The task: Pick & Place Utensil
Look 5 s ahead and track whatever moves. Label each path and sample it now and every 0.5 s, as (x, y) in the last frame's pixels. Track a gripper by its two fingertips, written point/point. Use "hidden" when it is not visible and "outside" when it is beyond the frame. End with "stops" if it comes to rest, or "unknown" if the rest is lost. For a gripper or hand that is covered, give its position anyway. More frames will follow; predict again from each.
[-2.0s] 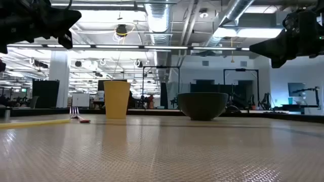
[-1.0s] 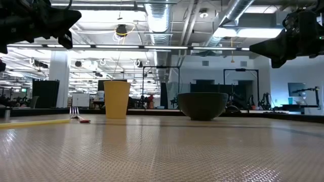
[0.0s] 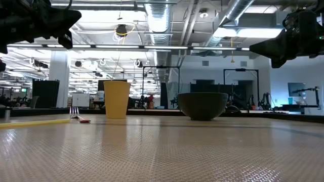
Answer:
left gripper: (80, 14)/(81, 16) (80, 14)/(81, 16) (80, 14)/(81, 16) (80, 14)/(81, 16) (80, 13)/(81, 15) (80, 12)/(81, 14) (80, 11)/(81, 14) (78, 3)/(81, 8) (85, 15)/(90, 22) (93, 1)/(97, 8) (102, 4)/(106, 12)
right gripper: (250, 48)/(250, 50) (250, 48)/(250, 50) (250, 48)/(250, 50) (250, 48)/(250, 50) (250, 48)/(250, 50) (250, 48)/(250, 50) (250, 48)/(250, 50) (250, 37)/(250, 39) (249, 36)/(249, 38) (253, 4)/(253, 6) (222, 45)/(224, 49)

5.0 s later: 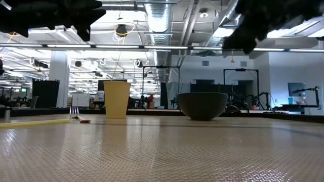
dark gray ribbed bowl: (202, 106) (202, 106) (198, 97) (193, 87) (182, 43) (176, 56) (170, 69) (170, 75) stops
left gripper: (102, 4)/(106, 12) (102, 4)/(106, 12) (102, 4)/(106, 12) (102, 4)/(106, 12) (102, 4)/(106, 12) (102, 4)/(106, 12) (102, 4)/(106, 12) (103, 5)/(106, 13) (104, 7)/(108, 15) (106, 16)/(111, 23) (107, 35)/(117, 38)
right gripper: (222, 45)/(224, 49) (204, 85)/(208, 89) (196, 83)/(199, 86) (188, 81)/(191, 82) (180, 28)/(184, 30) (201, 38)/(199, 36) (222, 48)/(215, 42) outside outside outside outside

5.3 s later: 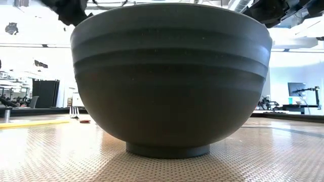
dark gray ribbed bowl: (171, 77) (171, 77) (171, 77) (171, 77) (171, 77) (171, 77) (171, 77) (171, 77) (171, 77) (158, 73) (140, 67)
fork with orange-red handle: (79, 117) (81, 117) (82, 117) (84, 117) (85, 117) hidden hidden hidden hidden hidden (203, 41)
left gripper: (107, 47)/(120, 47) (97, 73)/(112, 73) (87, 100)/(104, 100) (81, 117)/(96, 116) (80, 118)/(88, 117) (97, 92)/(103, 91) (119, 59)/(124, 59) (144, 32)/(148, 32) (175, 33)/(179, 33) (189, 42)/(193, 43) (192, 48)/(196, 49)
right gripper: (227, 24)/(237, 33) (224, 23)/(235, 32) (222, 22)/(233, 32) (220, 21)/(231, 31) (220, 21)/(231, 31) (221, 22)/(232, 32) (221, 23)/(232, 33) (225, 27)/(232, 35) (239, 43)/(233, 47) (236, 58)/(228, 64) (214, 63)/(212, 75)

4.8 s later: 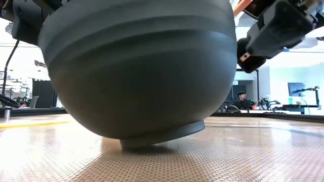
dark gray ribbed bowl: (140, 67) (140, 67) (141, 68) (142, 68) (144, 69) (143, 70) (141, 73) (147, 75) (152, 77) stops
fork with orange-red handle: (202, 41) (203, 41) (203, 41) (204, 40) (206, 39) (206, 39) (211, 42) (225, 50) (240, 58) stops
left gripper: (191, 49)/(195, 50) (192, 48)/(196, 49) (192, 48)/(196, 49) (193, 48)/(197, 49) (194, 48)/(198, 49) (191, 48)/(202, 49) (184, 50)/(210, 50) (182, 52)/(215, 52) (180, 55)/(220, 55) (165, 33)/(201, 33) (155, 28)/(188, 28)
right gripper: (215, 66)/(213, 76) (212, 58)/(210, 74) (209, 51)/(208, 71) (210, 47)/(208, 71) (214, 57)/(211, 82) (213, 81)/(212, 101) (212, 97)/(211, 110) (216, 109)/(213, 116) (220, 120)/(215, 122) outside outside

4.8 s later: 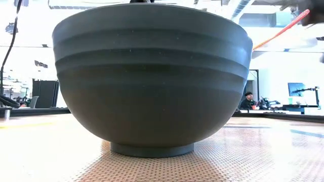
left gripper: (152, 25)/(185, 25) (160, 32)/(193, 32) (168, 35)/(201, 35) stops

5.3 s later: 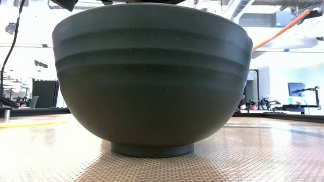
left gripper: (168, 36)/(201, 36) (168, 36)/(201, 36) (167, 36)/(200, 36) (166, 36)/(199, 36) (154, 32)/(187, 32) (130, 29)/(159, 29) (98, 28)/(119, 25) (96, 28)/(116, 25) (96, 37)/(116, 32) (99, 39)/(119, 34) (99, 39)/(119, 34)
right gripper: outside outside outside outside outside outside outside outside (190, 45)/(195, 51) (185, 62)/(190, 67) (175, 68)/(202, 82)

